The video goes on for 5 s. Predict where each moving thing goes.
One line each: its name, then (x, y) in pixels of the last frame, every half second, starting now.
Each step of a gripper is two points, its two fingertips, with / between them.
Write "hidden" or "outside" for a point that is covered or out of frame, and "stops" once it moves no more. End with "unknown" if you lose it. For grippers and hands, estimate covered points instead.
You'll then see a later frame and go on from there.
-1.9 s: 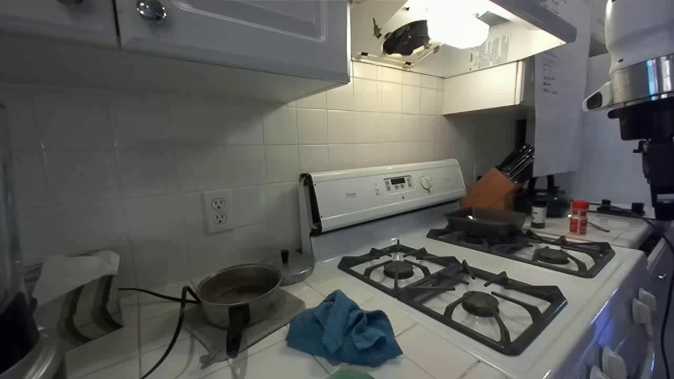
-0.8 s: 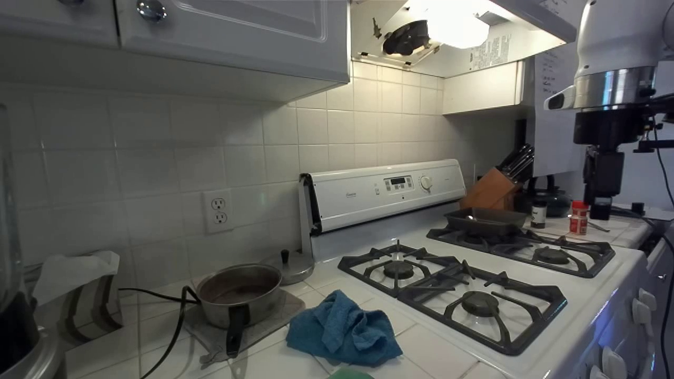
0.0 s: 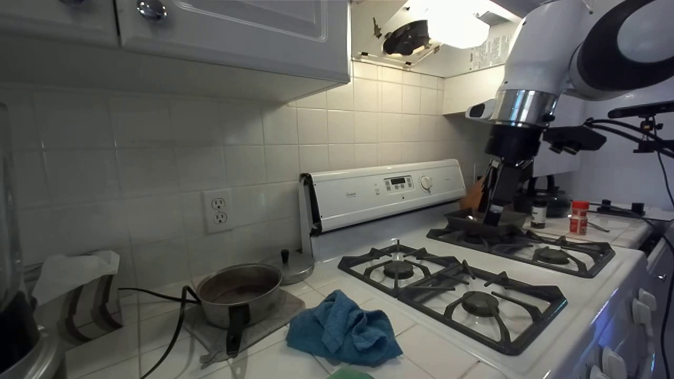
gripper: (484, 212)/(490, 224) (459, 236)/(465, 250) (491, 271)/(508, 307) (495, 272)/(512, 310) (495, 272)/(511, 310) (490, 267)/(503, 303) (457, 247)/(461, 274) (427, 245)/(428, 267) (395, 265)/(391, 286) (375, 287)/(366, 309) (364, 306)/(357, 331)

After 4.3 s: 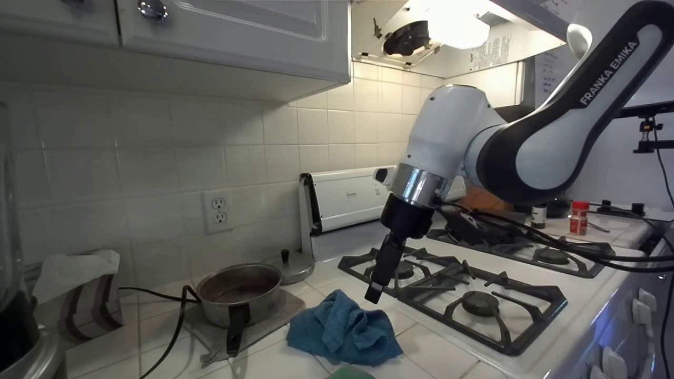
gripper: (379, 279)/(371, 301) (368, 298)/(359, 324) (357, 320)/(353, 337) (349, 305)/(349, 306) (372, 275)/(373, 292) (377, 277)/(379, 310) (381, 291)/(385, 326) (373, 297)/(377, 333) (363, 309)/(366, 344) (350, 325)/(351, 341) (352, 322)/(352, 326)

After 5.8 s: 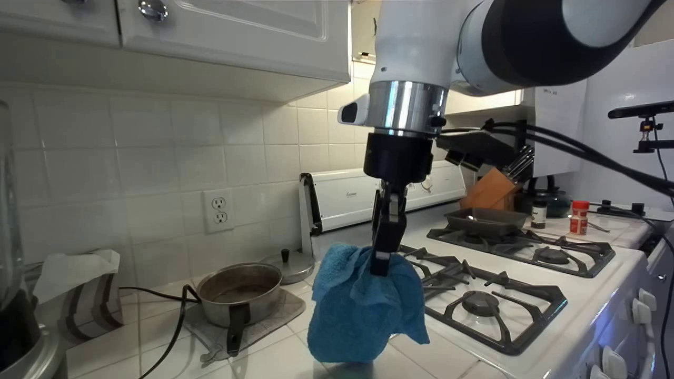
blue cloth towel: (365, 300) (395, 282) (399, 271) (395, 247) (401, 207) (407, 167) (419, 128) (443, 96) (468, 68) (501, 42) (530, 15)
gripper: (376, 270)/(377, 273) (404, 238)/(404, 241) (411, 237)/(411, 240) (397, 198)/(396, 201) (405, 154)/(403, 157) (412, 124)/(409, 125) (432, 84)/(429, 86) (454, 40)/(450, 42) (482, 14)/(478, 16) outside outside

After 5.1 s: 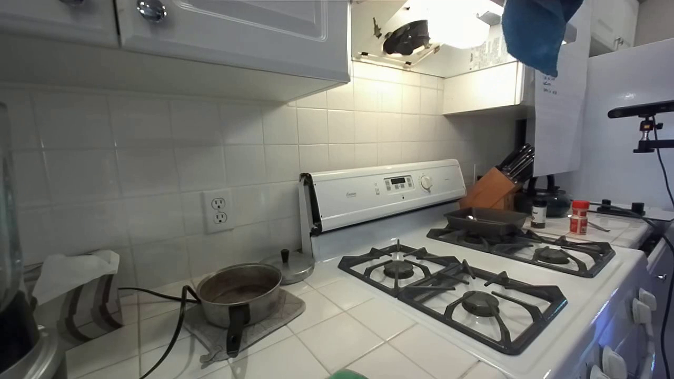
blue cloth towel: (537, 7) (547, 15) (549, 14) (550, 14) (550, 14) (550, 10) (550, 5) hidden hidden hidden hidden

